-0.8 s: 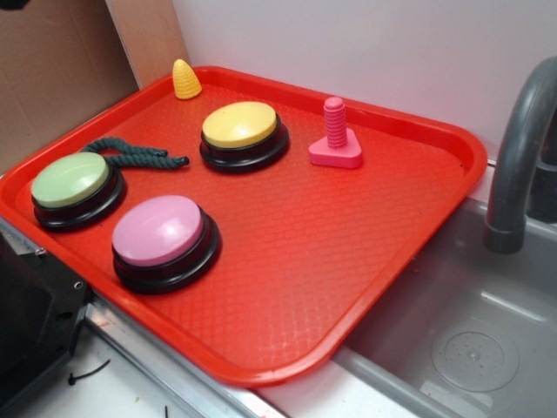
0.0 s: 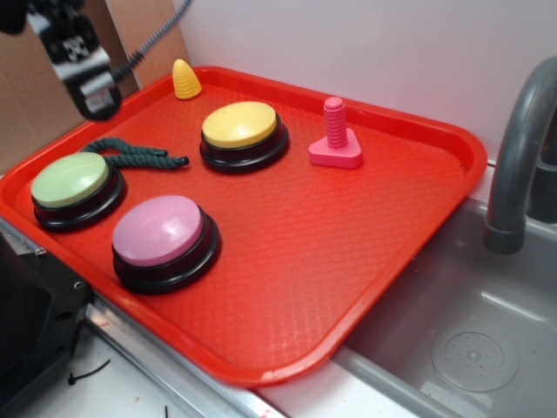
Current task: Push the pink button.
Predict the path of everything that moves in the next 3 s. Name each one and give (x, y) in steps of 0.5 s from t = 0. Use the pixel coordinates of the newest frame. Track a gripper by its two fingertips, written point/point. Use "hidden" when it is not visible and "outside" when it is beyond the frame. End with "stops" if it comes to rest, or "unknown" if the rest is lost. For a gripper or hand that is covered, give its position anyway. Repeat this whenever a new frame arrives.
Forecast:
robot's right gripper: (99, 80)/(122, 115) (158, 166)/(172, 210) (172, 200)/(183, 246) (161, 191)/(173, 236) (135, 167)/(146, 212) (113, 145)/(122, 189) (110, 127)/(119, 170)

